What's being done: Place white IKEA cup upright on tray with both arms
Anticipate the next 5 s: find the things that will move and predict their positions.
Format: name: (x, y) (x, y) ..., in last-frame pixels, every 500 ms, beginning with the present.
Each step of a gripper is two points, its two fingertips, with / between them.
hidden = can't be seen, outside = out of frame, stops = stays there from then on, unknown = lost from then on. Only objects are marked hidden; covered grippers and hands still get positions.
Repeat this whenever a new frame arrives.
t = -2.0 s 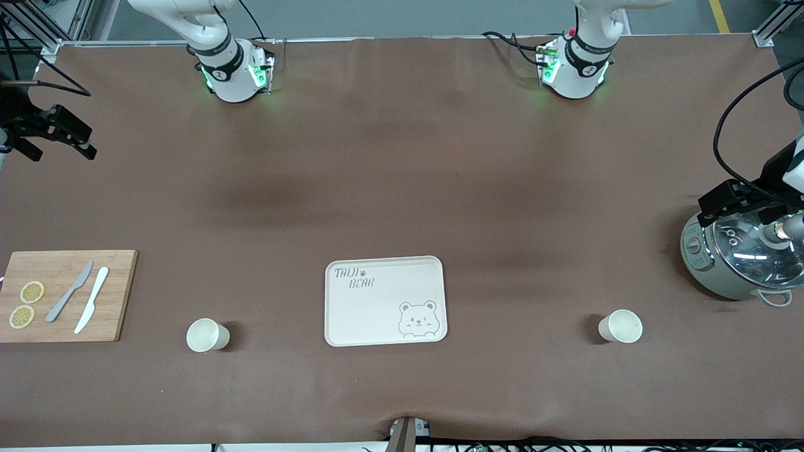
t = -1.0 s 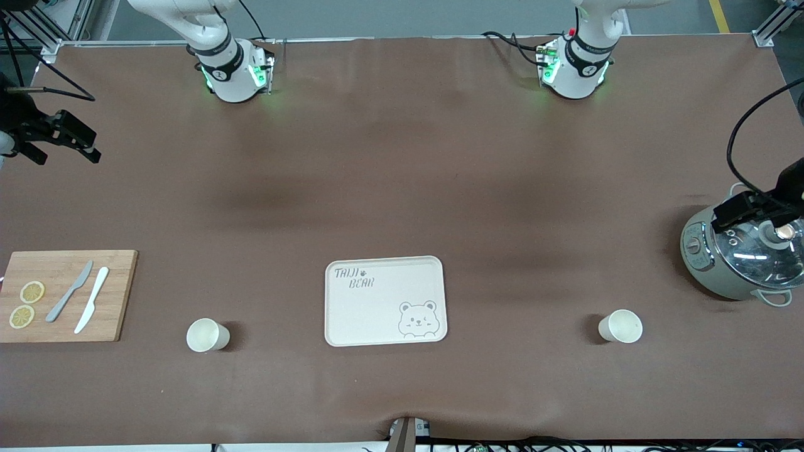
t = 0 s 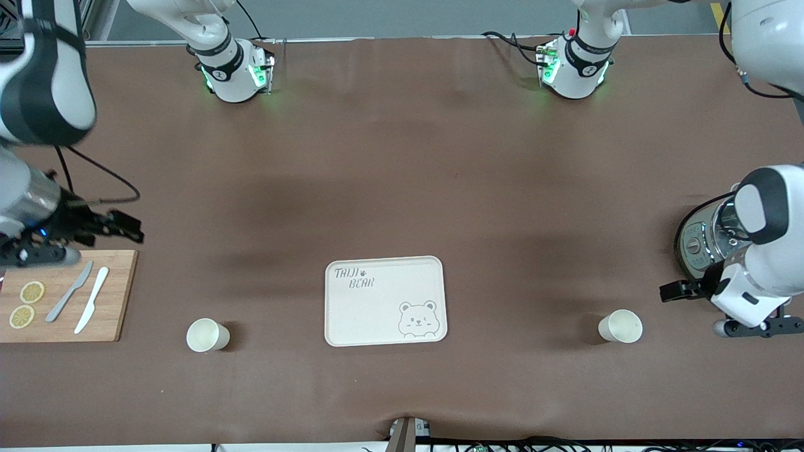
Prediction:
white cup: (207, 335) (207, 335) (207, 335) (207, 335) (207, 335) (207, 335) (207, 336) (206, 338) (214, 337) (236, 333) (257, 328)
white cup: (621, 326) (621, 326) (621, 326) (621, 327) (626, 331) (630, 335) (626, 337) (589, 334) (550, 327) (506, 315) (462, 303)
robot's left gripper: (665, 298)/(707, 295) (643, 320)/(682, 317) (629, 325)/(666, 322) (622, 326)/(653, 323) (630, 326)/(637, 326) (639, 334)/(641, 334) (641, 339)/(643, 339) (601, 335)/(603, 334) (555, 326)/(556, 325) (513, 312)/(514, 311) (465, 299)/(466, 298)
robot's right gripper: (95, 242)/(140, 239) (127, 293)/(167, 291) (148, 315)/(186, 314) (155, 329)/(193, 327) (163, 339)/(199, 337) (170, 343)/(206, 341) (171, 342)/(206, 340) (188, 343)/(202, 342) (195, 343)/(197, 343) (201, 337)/(203, 336) (232, 328)/(234, 328)

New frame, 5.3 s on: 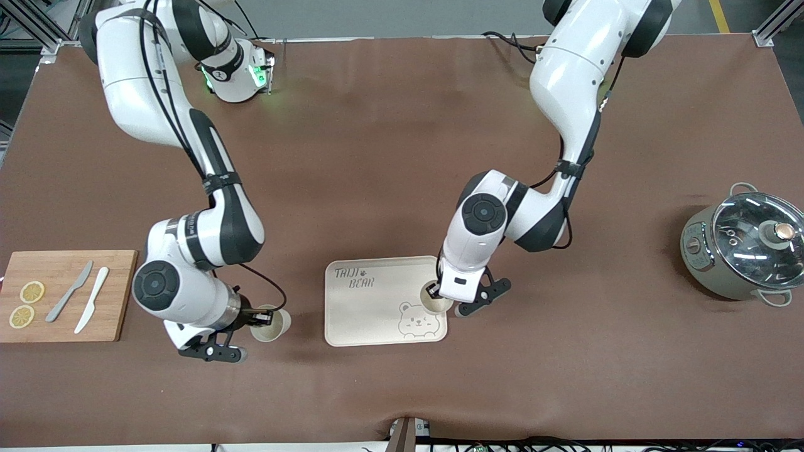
white cup: (270, 325) (294, 320) (317, 314) (341, 309) (346, 306) stops
white cup: (436, 296) (431, 294) (426, 292) stops
robot's left gripper: (445, 294)/(447, 293) (431, 284)/(432, 284) (425, 289)/(438, 281) (429, 308)/(458, 289) (475, 315)/(507, 294) (540, 299)/(579, 283) (598, 274)/(642, 265) (659, 237)/(708, 234) (700, 212)/(753, 211) (724, 208)/(782, 206) (731, 202)/(791, 200)
robot's right gripper: (259, 322)/(260, 322) (311, 306)/(313, 307) (329, 307)/(331, 307) (333, 309)/(335, 310) (338, 307)/(340, 308) (327, 307)/(345, 311) (305, 292)/(341, 300) (271, 246)/(313, 255) (213, 176)/(261, 182) (105, 145)/(154, 148) (22, 141)/(71, 144)

